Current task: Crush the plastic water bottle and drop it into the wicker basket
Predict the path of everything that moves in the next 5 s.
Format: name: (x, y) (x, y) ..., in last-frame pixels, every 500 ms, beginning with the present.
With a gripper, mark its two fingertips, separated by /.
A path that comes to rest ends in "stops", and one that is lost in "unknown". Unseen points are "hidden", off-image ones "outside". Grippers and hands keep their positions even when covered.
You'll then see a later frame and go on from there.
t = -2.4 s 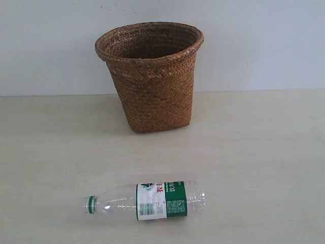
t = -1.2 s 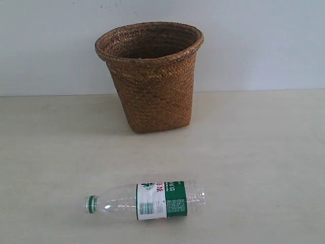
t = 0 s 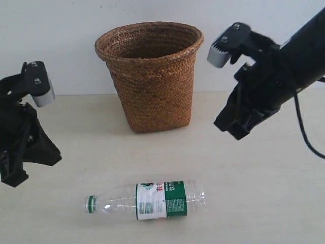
robot's left gripper: (60, 160)/(60, 162) (87, 171)/(86, 198) (95, 188)/(90, 224) (102, 190)/(99, 219) (102, 196)/(100, 213) stops
robot's right gripper: (217, 128)/(217, 128) (199, 167)/(199, 167) (193, 172)/(193, 172) (192, 170)/(192, 170) (174, 162)/(174, 162) (139, 176)/(139, 176) (136, 189)/(136, 189) (133, 188)/(134, 188) (132, 195)/(132, 195) (141, 200)/(141, 200) (140, 210)/(141, 210)

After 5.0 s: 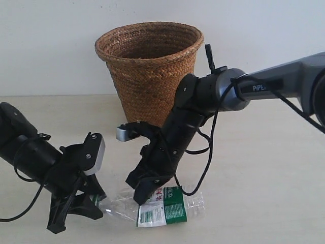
clear plastic water bottle: (150, 205) (152, 203) (150, 200) (149, 199) (147, 196) (146, 195) (146, 194) (145, 194) (143, 197) (145, 187) (153, 133)
robot's left gripper: (103, 198)/(100, 215) (104, 200)/(101, 218) (103, 198)/(101, 215) (100, 193)/(98, 210) (100, 192)/(97, 209) (99, 191)/(97, 208) (99, 191)/(97, 208) (99, 191)/(97, 208) (97, 191)/(95, 208) (99, 192)/(96, 209) (100, 187)/(97, 204)
robot's right gripper: (140, 210)/(141, 210) (145, 208)/(145, 208) (154, 165)/(154, 165) (176, 196)/(176, 196) (162, 180)/(162, 180) (166, 203)/(166, 203) (163, 201)/(163, 201) (139, 176)/(139, 176) (131, 200)/(131, 200) (135, 193)/(135, 193) (196, 147)/(196, 147)

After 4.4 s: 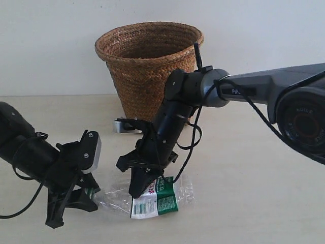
clear plastic water bottle: (143, 197) (151, 144) (160, 90) (165, 58) hidden hidden hidden hidden hidden hidden hidden
robot's left gripper: (98, 191)/(95, 208) (99, 190)/(97, 207) (114, 160)/(112, 178) (100, 17)/(116, 45) (96, 0)/(114, 24) (61, 61)/(63, 63) (20, 100)/(22, 101) outside outside outside outside
robot's right gripper: (133, 200)/(133, 200) (173, 145)/(173, 145) (279, 128)/(279, 128) (277, 115)/(277, 115) (270, 112)/(270, 112) outside outside outside outside outside outside

